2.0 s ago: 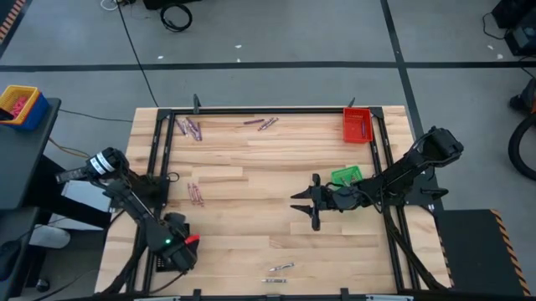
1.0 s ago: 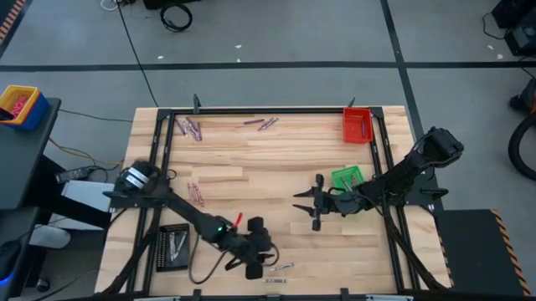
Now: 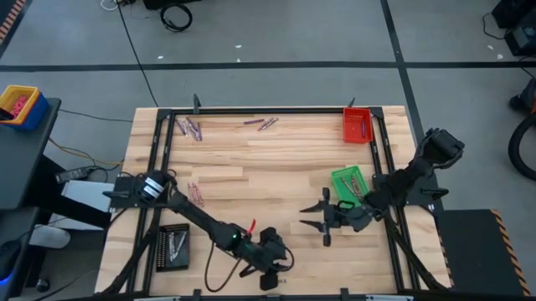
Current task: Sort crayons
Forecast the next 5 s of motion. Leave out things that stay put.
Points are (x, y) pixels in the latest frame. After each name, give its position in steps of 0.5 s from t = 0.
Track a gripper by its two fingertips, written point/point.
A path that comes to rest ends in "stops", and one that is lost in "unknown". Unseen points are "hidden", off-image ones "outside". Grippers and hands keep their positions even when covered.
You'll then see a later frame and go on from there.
robot's left gripper: (287, 258)/(288, 267) (286, 264)/(287, 272) (280, 261)/(282, 270) (273, 253)/(275, 261) (270, 256)/(270, 257) (252, 252)/(252, 254) (179, 246)/(181, 247) (171, 251)/(172, 251) (176, 244)/(179, 245) (199, 255)/(207, 260) (275, 271)/(277, 281)
robot's right gripper: (300, 221)/(300, 212) (309, 237)/(308, 228) (313, 242)/(311, 233) (313, 243)/(312, 234) (314, 244)/(313, 235) (314, 244)/(313, 235) (315, 245)/(314, 236) (314, 243)/(313, 235) (317, 248)/(315, 239) stops

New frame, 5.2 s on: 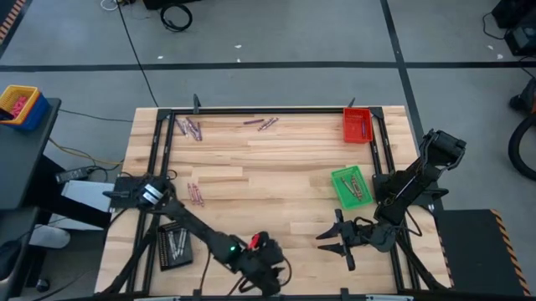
robot's left gripper: (282, 261)/(285, 270) (294, 274)/(295, 284) (280, 278)/(281, 287) (277, 276)/(277, 285) (278, 273)/(278, 279) (267, 261)/(267, 263) (208, 246)/(209, 247) (167, 242)/(168, 242) (173, 238)/(175, 238) (171, 240)/(179, 242) (198, 198)/(206, 199)

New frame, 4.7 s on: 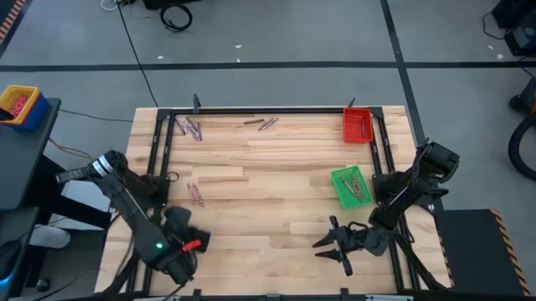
pink crayon: (198, 196) hidden hidden hidden hidden hidden (261, 204) (269, 209) (281, 217) stops
robot's left gripper: (184, 223)/(194, 226) (202, 194)/(210, 195) (202, 196)/(210, 196) (200, 198)/(207, 197) (202, 198)/(209, 197) (208, 196)/(210, 196) (240, 202)/(241, 202) (274, 214)/(275, 216) (280, 218)/(281, 220) stops
robot's right gripper: (315, 255)/(313, 246) (313, 252)/(311, 244) (313, 251)/(311, 243) (313, 251)/(311, 243) (313, 251)/(311, 243) (313, 251)/(311, 243) (313, 251)/(311, 243) (300, 228)/(299, 219) (287, 223)/(286, 213) (284, 217)/(284, 208) (281, 214)/(281, 213)

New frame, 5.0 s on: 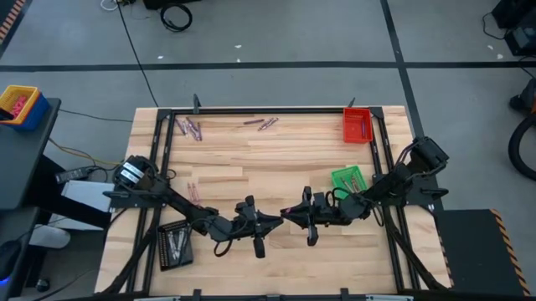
pink crayon: (284, 215) (293, 219) hidden hidden hidden (345, 186) stops
pink crayon: (196, 193) (196, 193) (196, 193) (196, 193) (196, 193) hidden hidden hidden hidden hidden (290, 217)
robot's left gripper: (282, 218)/(283, 220) (267, 224)/(269, 236) (259, 228)/(261, 241) (259, 228)/(261, 241) (240, 206)/(247, 214) (198, 189)/(208, 188) (196, 190)/(206, 188) (200, 190)/(206, 189) (236, 191)/(237, 191) (278, 204)/(278, 205) (289, 218)/(289, 219)
robot's right gripper: (281, 214)/(281, 213) (289, 216)/(289, 215) (349, 182)/(350, 181) (345, 183)/(349, 179) (320, 189)/(324, 183) (298, 217)/(299, 210) (296, 220)/(297, 213) (295, 220)/(296, 213) (296, 237)/(295, 229) (284, 234)/(283, 226) (279, 231)/(279, 220)

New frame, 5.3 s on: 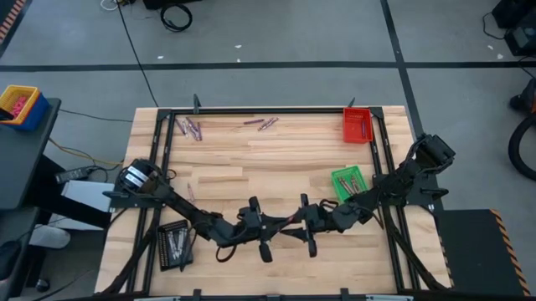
pink crayon: (290, 218) (290, 221) hidden hidden hidden hidden hidden (355, 186) stops
robot's left gripper: (288, 219)/(289, 220) (288, 222)/(288, 224) (264, 215)/(267, 226) (257, 214)/(261, 224) (256, 220)/(260, 230) (259, 213)/(263, 223) (226, 187)/(234, 190) (189, 187)/(198, 186) (189, 192)/(198, 191) (198, 191)/(199, 191) (248, 196)/(249, 196)
robot's right gripper: (280, 231)/(279, 223) (280, 229)/(280, 228) (315, 212)/(316, 210) (348, 184)/(349, 183) (348, 188)/(349, 186) (350, 189)/(354, 185) (317, 188)/(319, 184) (301, 207)/(303, 202) (299, 207)/(301, 202) (298, 208)/(300, 203) (278, 231)/(279, 224)

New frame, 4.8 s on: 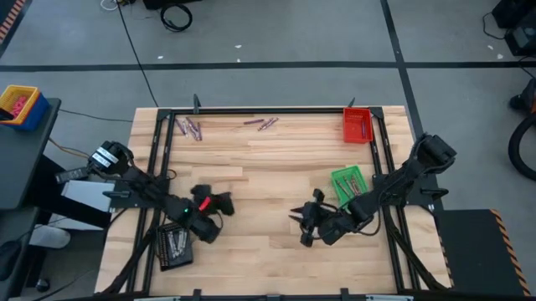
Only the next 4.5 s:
pink crayon: hidden (255, 207) (260, 210) (260, 210) (275, 211) hidden hidden hidden (342, 187) (342, 187)
robot's left gripper: (231, 193)/(232, 193) (257, 204)/(257, 205) (259, 212)/(259, 213) (259, 210)/(259, 212) (256, 209)/(257, 218) (252, 210)/(253, 224) (252, 211)/(254, 222) (253, 209)/(255, 221) (274, 182)/(279, 190) (257, 134)/(263, 140)
robot's right gripper: (289, 216)/(291, 211) (267, 230)/(268, 220) (248, 222)/(248, 213) (246, 216)/(246, 215) (251, 227)/(251, 225) (325, 192)/(326, 191) (352, 186)/(354, 185) (347, 192)/(352, 187) (313, 197)/(317, 189) (309, 208)/(311, 199)

